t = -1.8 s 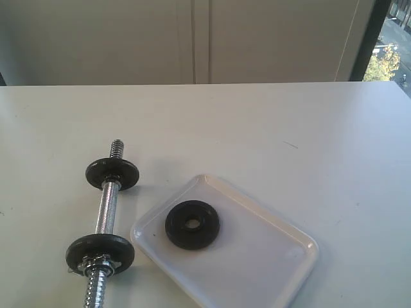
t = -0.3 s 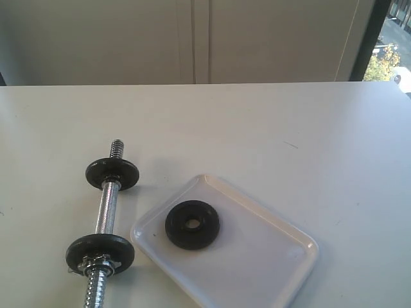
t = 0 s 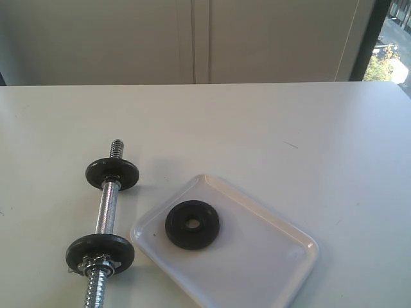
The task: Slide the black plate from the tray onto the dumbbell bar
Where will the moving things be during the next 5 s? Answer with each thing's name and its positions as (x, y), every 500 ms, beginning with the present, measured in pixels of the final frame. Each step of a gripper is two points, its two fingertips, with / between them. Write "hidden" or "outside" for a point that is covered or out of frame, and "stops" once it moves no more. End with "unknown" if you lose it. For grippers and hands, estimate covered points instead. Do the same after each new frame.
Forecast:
chrome dumbbell bar with plates: (106, 214) (106, 214) (106, 214) (106, 214) (106, 214) (106, 214) (106, 214) (109, 214) (110, 215) (107, 215) (93, 218)
robot's left gripper: outside outside outside (40, 149)/(42, 148) (91, 175)/(94, 175) (95, 187)/(123, 187) (97, 194)/(135, 193) (105, 199)/(140, 198) (111, 198)/(137, 197) (109, 199)/(133, 202) (102, 201)/(121, 206)

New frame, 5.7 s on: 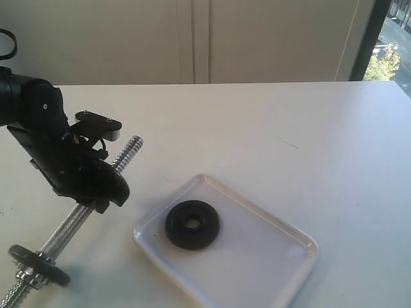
black weight plate: (192, 225) (192, 225) (192, 225) (192, 225) (192, 225) (192, 225) (192, 225) (197, 221) (206, 193) (192, 129) (185, 136)
chrome dumbbell bar with plates: (75, 221) (67, 229) (67, 229) (68, 229) stops
robot's left gripper: (90, 199)/(109, 205) (86, 207)/(103, 216) (86, 207)/(103, 216) (89, 209)/(105, 218) (89, 208)/(105, 218) (89, 208)/(105, 218) (89, 208)/(105, 218) (90, 208)/(105, 218) (90, 208)/(105, 218) (90, 208)/(105, 218) (97, 209)/(111, 220)
robot's right gripper: outside outside outside outside (219, 211)/(220, 210) (160, 216)/(201, 172) (173, 242)/(211, 200) (179, 258)/(213, 217) (182, 201)/(222, 174) (170, 111)/(198, 133) (170, 121)/(195, 145)

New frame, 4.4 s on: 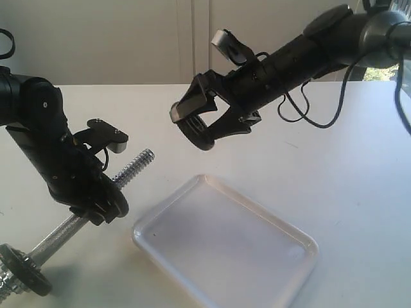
black weight plate: (193, 128) (187, 135) (176, 140) (168, 151) (166, 152) (164, 151) (161, 149) (158, 145) (157, 141) (154, 144) (161, 140)
chrome dumbbell bar with plates: (68, 229) (70, 230) (73, 228) (76, 225) (76, 224) (77, 219) (75, 215) (71, 212) (70, 209) (66, 210) (68, 208)
robot's left gripper: (90, 208)/(105, 218) (94, 209)/(108, 220) (99, 209)/(113, 220) (101, 205)/(115, 216) (102, 205)/(116, 216) (102, 204)/(116, 215) (102, 192)/(115, 204) (99, 191)/(112, 204) (96, 185)/(109, 198) (92, 187)/(104, 201) (95, 184)/(106, 199)
robot's right gripper: (172, 121)/(204, 137) (170, 121)/(195, 145) (155, 128)/(182, 150) (148, 141)/(177, 158) (146, 144)/(173, 163) (144, 141)/(169, 163) (144, 137)/(170, 159) (138, 144)/(166, 161) (135, 133)/(163, 150) (130, 138)/(161, 153) (140, 132)/(169, 149)

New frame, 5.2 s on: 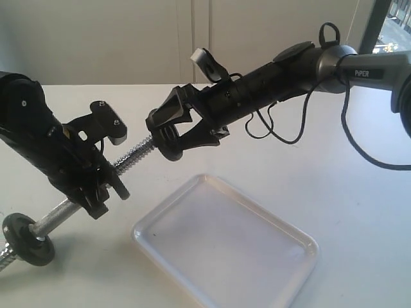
black weight plate: (166, 137) (184, 120) (175, 121) (169, 124) (162, 128) (171, 126) (175, 127) (166, 132) (162, 132) (155, 138) (145, 139)
chrome dumbbell bar with plates: (71, 207) (71, 203) (72, 204) (72, 204) (72, 204) (73, 204) (72, 204) (71, 201) (71, 201) (69, 201) (64, 201)
robot's right gripper: (147, 127)/(174, 146) (167, 108)/(191, 131) (160, 106)/(184, 130) (152, 109)/(176, 135) (143, 112)/(168, 138) (154, 108)/(177, 133) (160, 116)/(186, 138) (146, 113)/(171, 138) (146, 118)/(172, 142) (135, 124)/(161, 147) (121, 125)/(149, 149)

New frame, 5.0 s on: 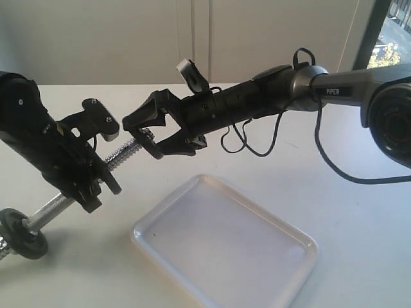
black weight plate: (145, 139) (131, 149) (121, 158) (117, 164) (119, 164) (123, 167) (126, 169) stops
chrome dumbbell bar with plates: (64, 201) (69, 196) (69, 196) (70, 198) (72, 199) (74, 199) (77, 199) stops
robot's left gripper: (90, 180)/(102, 193) (94, 174)/(106, 187) (94, 175)/(106, 188) (95, 175)/(107, 188) (97, 176)/(110, 189) (104, 189)/(117, 201) (104, 174)/(124, 193) (100, 166)/(121, 190) (79, 142)/(106, 164) (38, 131)/(41, 132) outside
robot's right gripper: (121, 125)/(149, 149) (103, 134)/(133, 157) (91, 147)/(124, 165) (104, 139)/(136, 159) (166, 104)/(189, 129) (181, 103)/(203, 132) (182, 109)/(206, 136) (182, 109)/(206, 137) (184, 91)/(207, 115) (209, 67)/(209, 67) (298, 67)/(298, 67)

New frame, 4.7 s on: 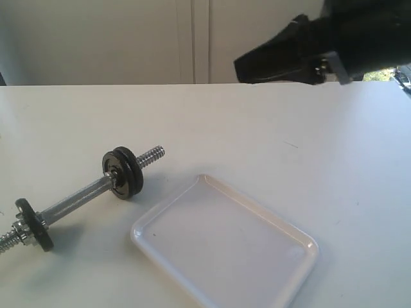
robot's left gripper: outside/(1, 141) outside outside outside outside outside outside outside outside outside outside
robot's right gripper: (235, 71)/(235, 71) (320, 56)/(320, 56) (322, 53)/(322, 53) (322, 53)/(322, 53) (322, 53)/(322, 53) (322, 55)/(322, 55) (322, 55)/(322, 55) (322, 55)/(322, 55) outside outside outside

